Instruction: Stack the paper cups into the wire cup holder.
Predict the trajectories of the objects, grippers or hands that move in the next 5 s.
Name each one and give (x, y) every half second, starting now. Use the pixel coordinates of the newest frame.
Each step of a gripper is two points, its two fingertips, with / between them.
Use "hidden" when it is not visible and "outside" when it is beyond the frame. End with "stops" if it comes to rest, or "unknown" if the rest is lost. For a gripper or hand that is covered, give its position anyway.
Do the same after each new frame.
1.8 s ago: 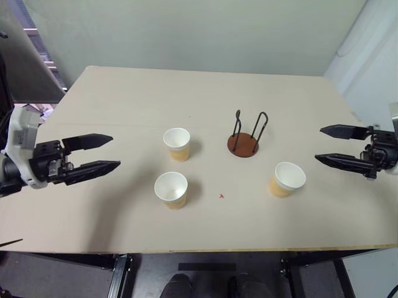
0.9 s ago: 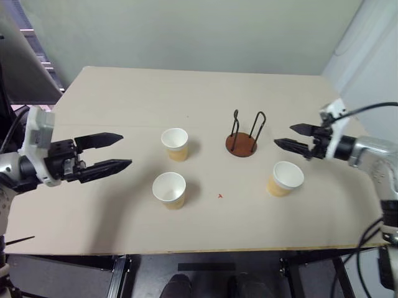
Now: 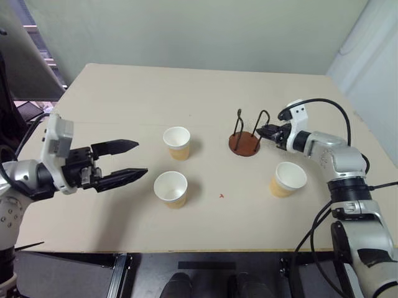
wire cup holder with wooden base: (247, 135) (233, 153) (224, 177) (221, 189) stops
tan and white paper cup: (287, 179) (287, 179) (287, 179) (287, 179) (287, 179) (287, 179) (287, 179) (282, 170) (246, 156) (229, 155) (228, 167)
left gripper: (139, 144)/(148, 170) (148, 148)/(154, 177) (160, 153)/(162, 184) (168, 158)/(168, 190) (169, 158)/(169, 191) (170, 156)/(169, 188) (169, 155)/(168, 188) (165, 155)/(166, 189) (159, 154)/(161, 187) (153, 154)/(157, 187) (153, 159)/(157, 191)
right gripper: (261, 127)/(256, 130) (245, 147)/(242, 150) (237, 172)/(235, 175) (234, 184)/(232, 188) (245, 181)/(243, 193) (274, 172)/(270, 195) (288, 174)/(284, 198) (286, 173)/(278, 186) (256, 158)/(244, 170) (238, 157)/(227, 171) (255, 148)/(250, 172)

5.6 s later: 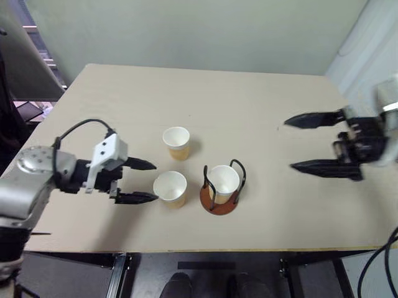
wire cup holder with wooden base: (220, 189) (220, 189) (220, 189) (222, 190) (224, 190) (226, 190) (226, 190) (226, 190) (227, 190) (229, 190) (231, 191)
tan and white paper cup: (223, 184) (223, 184) (223, 184) (224, 184) (226, 184) (228, 184) (228, 184) (228, 184) (228, 184) (231, 185) (234, 185)
tan and white paper cup: (171, 190) (171, 190) (171, 190) (183, 178) (205, 159) (229, 151) (227, 164) (229, 174) (232, 181) (234, 181) (236, 181)
left gripper: (157, 168)/(159, 197) (169, 167)/(170, 193) (177, 169)/(176, 192) (192, 159)/(193, 175) (215, 138)/(217, 150) (241, 130)/(244, 139) (242, 148)/(243, 155) (246, 155)/(244, 166) (253, 144)/(242, 165) (224, 136)/(218, 152) (196, 128)/(195, 139)
right gripper: (284, 123)/(290, 166) (293, 118)/(299, 166) (291, 125)/(295, 173) (292, 126)/(294, 173) (294, 126)/(295, 173) (299, 125)/(297, 172) (303, 129)/(299, 176) (302, 131)/(298, 177) (301, 132)/(297, 179) (300, 133)/(296, 179) (298, 134)/(294, 179)

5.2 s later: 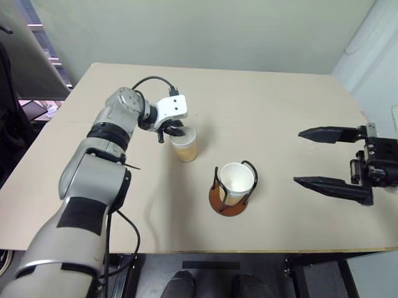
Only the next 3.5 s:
tan and white paper cup: (184, 144) (200, 127) (230, 141) (231, 165) (235, 171) (237, 178) (236, 177) (233, 177)
left gripper: (184, 125)/(185, 134) (201, 109)/(203, 114) (239, 118)/(240, 125) (244, 145)/(242, 151) (250, 146)/(242, 158) (234, 126)/(221, 157) (128, 147)/(129, 171) (101, 155)/(108, 174)
right gripper: (298, 135)/(294, 179) (302, 135)/(297, 179) (303, 133)/(298, 177) (306, 134)/(299, 178) (304, 136)/(296, 179) (308, 136)/(301, 176) (327, 145)/(320, 171) (341, 150)/(335, 173)

